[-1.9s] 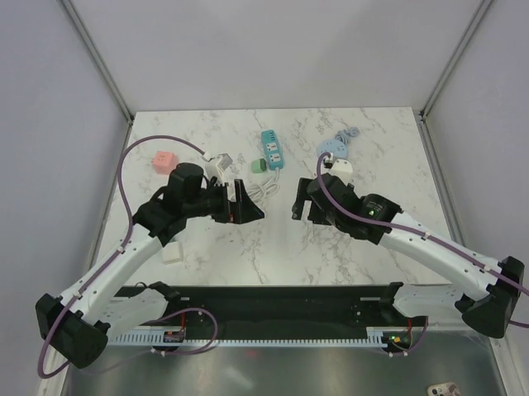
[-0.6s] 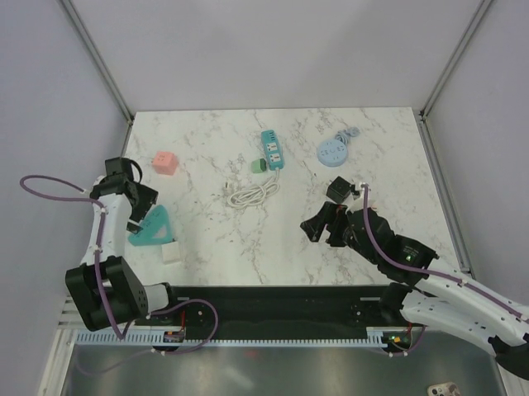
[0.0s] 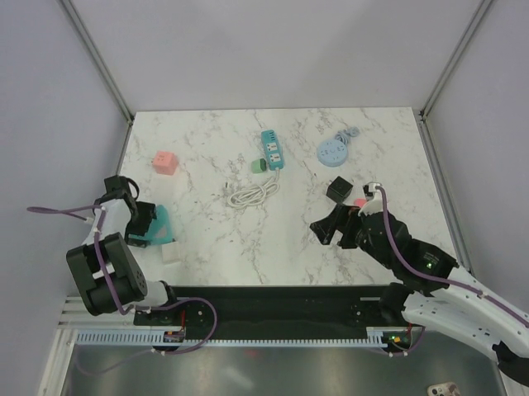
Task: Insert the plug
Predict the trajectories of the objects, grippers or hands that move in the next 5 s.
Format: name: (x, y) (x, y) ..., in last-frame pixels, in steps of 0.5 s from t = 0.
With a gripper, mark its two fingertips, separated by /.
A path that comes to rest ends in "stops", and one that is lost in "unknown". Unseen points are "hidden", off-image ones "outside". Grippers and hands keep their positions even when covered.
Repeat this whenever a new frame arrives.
teal triangular power strip: (154, 229) (182, 221) (197, 216) stops
white plug adapter: (172, 252) (172, 252) (172, 252) (172, 252) (173, 252) (176, 249) (187, 236) (226, 206) (241, 208) (240, 195) (241, 190)
robot's left gripper: (148, 243)/(153, 219) (172, 233)/(178, 213) (181, 223)/(193, 198) (166, 259)/(172, 234) (166, 262)/(171, 239) (171, 259)/(174, 246) (189, 236)/(191, 220) (235, 210)/(240, 201) (244, 211)/(245, 199) (241, 198)/(237, 184) (240, 197)/(235, 183)
robot's right gripper: (311, 225)/(335, 225) (318, 225)/(341, 225) (318, 230)/(339, 229) (314, 240)/(335, 236) (309, 243)/(330, 237) (307, 245)/(328, 238) (300, 237)/(322, 232) (277, 206)/(298, 197) (258, 213)/(278, 202) (245, 195)/(265, 184) (229, 193)/(242, 186)

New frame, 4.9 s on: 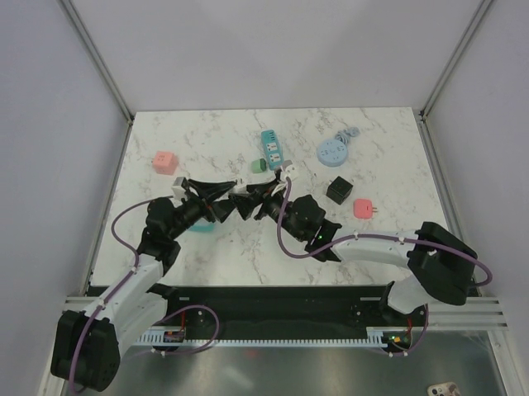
white plug adapter: (239, 191) (259, 183) (275, 223) (278, 250) (279, 256) (280, 256) (286, 246) (298, 214) (298, 201) (298, 201) (303, 205)
robot's left gripper: (240, 196)/(235, 183) (244, 196)/(243, 179) (249, 203)/(251, 203) (264, 233)/(260, 241) (272, 244)/(268, 250) (273, 249)/(272, 252) (282, 238)/(282, 240) (295, 209)/(295, 208) (293, 200)/(291, 198) (293, 203)/(291, 201) (292, 206)/(290, 201)
robot's right gripper: (230, 195)/(245, 186) (241, 184)/(249, 180) (276, 227)/(280, 220) (279, 253)/(280, 245) (276, 255)/(277, 248) (275, 256)/(276, 248) (283, 232)/(295, 215) (303, 204)/(314, 198) (292, 205)/(297, 203) (297, 210)/(300, 208) (302, 212)/(306, 209)

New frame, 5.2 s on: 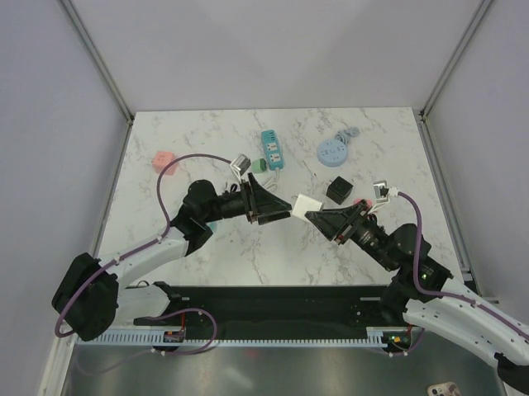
teal triangular power strip: (197, 216) (197, 216) (197, 216) (200, 221) (206, 230) (206, 234) stops
white plug adapter: (307, 207) (308, 215) (305, 221) (302, 225) hidden hidden hidden hidden (224, 221) stops
robot's left gripper: (289, 212)/(291, 205) (183, 187)/(186, 180) (171, 203)/(171, 203) (195, 194)/(195, 194) (215, 210)/(215, 210) (190, 210)/(190, 210) (191, 218)/(191, 218) stops
robot's right gripper: (306, 213)/(310, 211) (308, 220)/(315, 220) (307, 225)/(315, 224) (298, 233)/(307, 229) (279, 213)/(289, 207) (236, 222)/(246, 217) (226, 228)/(236, 222) (220, 228)/(229, 223) (221, 221)/(230, 216) stops

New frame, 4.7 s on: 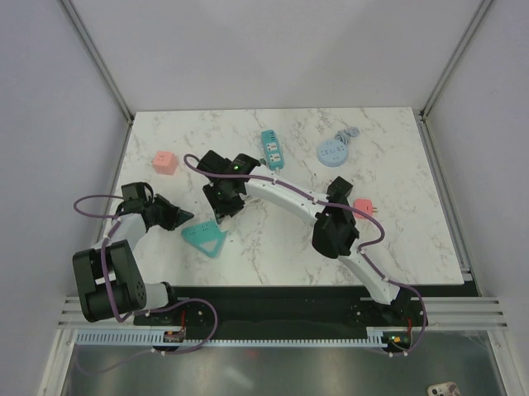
robot's left gripper: (191, 215)/(191, 215) (192, 215)/(192, 215) (192, 214)/(192, 214) (191, 216)/(191, 216) (188, 226)/(188, 226) (191, 228)/(191, 228) (196, 227)/(196, 227) (198, 227)/(198, 227) (198, 227)/(198, 227) (190, 220)/(190, 220) (177, 211)/(177, 211)
robot's right gripper: (219, 221)/(228, 217) (219, 222)/(228, 218) (217, 224)/(227, 220) (218, 226)/(227, 222) (220, 228)/(229, 224) (219, 227)/(229, 223) (219, 226)/(228, 222) (216, 225)/(225, 220) (211, 223)/(219, 217) stops

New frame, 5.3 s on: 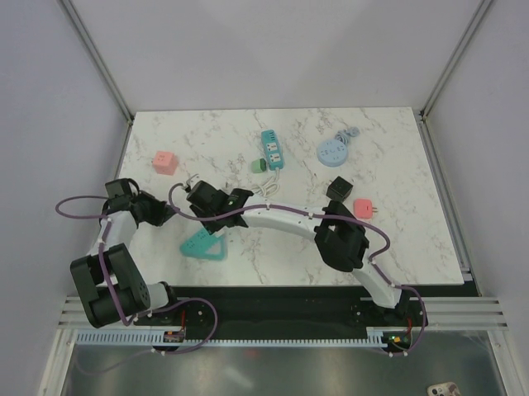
teal triangular power strip: (205, 245) (206, 244) (212, 241) (217, 238) stops
white plug adapter: (217, 231) (218, 230) (222, 224) (225, 219) stops
pink cube adapter: (164, 163) (164, 163) (164, 163) (165, 163) (167, 163) (178, 154) (217, 140) (253, 162) hidden hidden hidden
robot's left gripper: (177, 209)/(177, 209) (172, 206)/(176, 196) (152, 174)/(162, 158) (143, 159)/(160, 147) (156, 164)/(175, 159) (166, 164)/(183, 163) (212, 138)/(223, 137) (248, 167)/(253, 166) (249, 187)/(254, 184) (248, 198)/(253, 194) (247, 198)/(253, 194)
robot's right gripper: (211, 228)/(219, 222) (210, 225)/(219, 219) (220, 219)/(240, 204) (244, 216)/(268, 199) (243, 229)/(265, 211) (243, 229)/(265, 211) (259, 212)/(284, 195) (271, 205)/(295, 184) (257, 205)/(277, 179) (242, 204)/(258, 179) (243, 202)/(255, 182)

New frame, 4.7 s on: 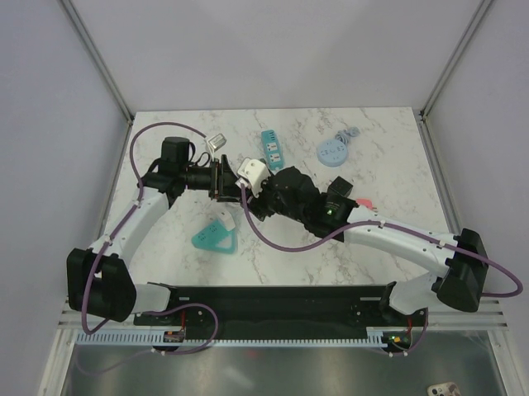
pink cube adapter: hidden (245, 191) hidden hidden hidden (212, 240) (211, 239) stops
robot's left gripper: (248, 199)/(253, 195) (245, 196)/(253, 190) (180, 177)/(194, 165) (186, 212)/(186, 212) (203, 235)/(203, 235) (152, 200)/(168, 182) stops
robot's right gripper: (244, 201)/(254, 184) (244, 203)/(256, 184) (234, 206)/(250, 193) (224, 217)/(241, 204) (221, 215)/(238, 201) (198, 239)/(212, 224) (197, 243)/(210, 229) (199, 238)/(212, 225) (198, 240)/(211, 227) stops

